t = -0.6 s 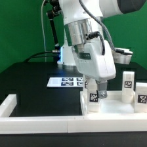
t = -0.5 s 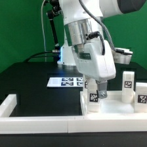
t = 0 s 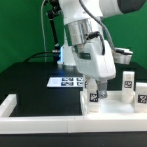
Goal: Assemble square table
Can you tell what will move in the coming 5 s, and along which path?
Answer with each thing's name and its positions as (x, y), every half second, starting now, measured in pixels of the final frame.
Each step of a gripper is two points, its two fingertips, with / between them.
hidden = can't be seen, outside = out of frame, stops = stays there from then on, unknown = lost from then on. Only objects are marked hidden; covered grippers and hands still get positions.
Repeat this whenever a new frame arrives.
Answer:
gripper: (93, 92)/(102, 97) (85, 90)/(107, 92) (86, 93)/(114, 94) (91, 93)/(102, 95) (94, 94)/(100, 97) (99, 95)/(99, 99) (92, 94)/(109, 97) (81, 95)/(108, 95) (87, 95)/(98, 96) (91, 94)/(96, 97) (95, 92)/(91, 96)

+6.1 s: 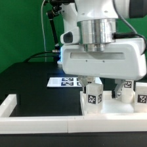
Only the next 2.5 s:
gripper: (89, 94)/(114, 97) (92, 95)/(102, 97) (91, 94)/(98, 98) (98, 95)/(95, 99) (99, 93)/(94, 101) (106, 74)/(102, 80)

